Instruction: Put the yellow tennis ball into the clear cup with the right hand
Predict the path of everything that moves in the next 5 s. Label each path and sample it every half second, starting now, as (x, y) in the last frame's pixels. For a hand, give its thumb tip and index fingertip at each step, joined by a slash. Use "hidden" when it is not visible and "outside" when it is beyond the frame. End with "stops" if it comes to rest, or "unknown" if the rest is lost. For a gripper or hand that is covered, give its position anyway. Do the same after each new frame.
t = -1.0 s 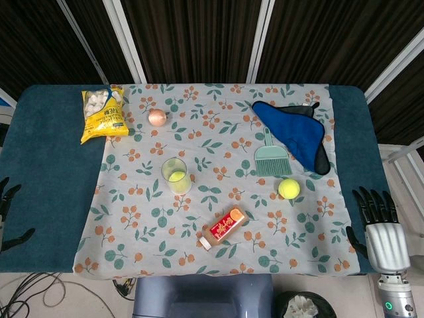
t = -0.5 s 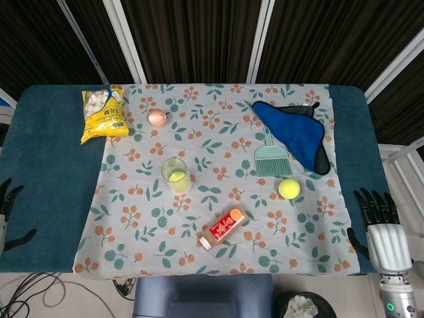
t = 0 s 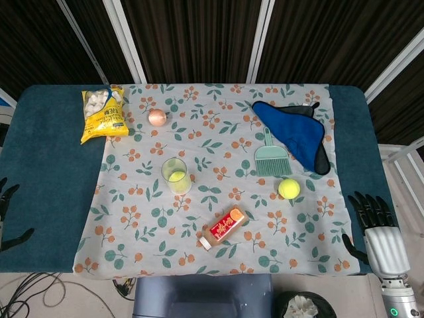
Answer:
yellow tennis ball: (289, 189) (289, 189) (289, 189) (289, 189) (289, 189) (289, 188) (288, 185) (279, 175) (250, 160) (206, 160) (184, 166)
left robot hand: (34, 229)/(19, 185) (35, 230)/(22, 185) (33, 229)/(19, 185) (31, 229)/(17, 184) (31, 229)/(17, 185) (30, 229)/(15, 186) (30, 229)/(17, 187) (29, 229)/(16, 187) (26, 229)/(10, 187) (21, 228)/(4, 186) (19, 227)/(1, 186)
right robot hand: (344, 234)/(348, 195) (315, 227)/(311, 187) (289, 215)/(282, 176) (279, 207)/(272, 170) (281, 203)/(277, 167) (284, 198)/(279, 171) (284, 195)/(280, 172) (275, 186)/(272, 165) (247, 172)/(241, 149) (204, 172)/(198, 149) (183, 178)/(176, 154)

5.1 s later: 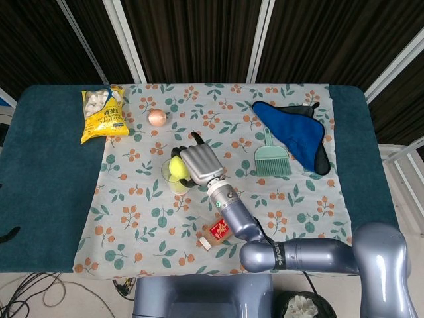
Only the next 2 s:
yellow tennis ball: (180, 167) (174, 173) stops
left robot hand: (19, 227)/(1, 185) (18, 227)/(0, 185) (17, 227)/(0, 185) (22, 228)/(4, 185) (29, 230)/(13, 186)
right robot hand: (180, 180)/(172, 156) (177, 178)/(166, 150) (203, 168)/(192, 133) (266, 174)/(259, 137) (326, 203)/(324, 166)

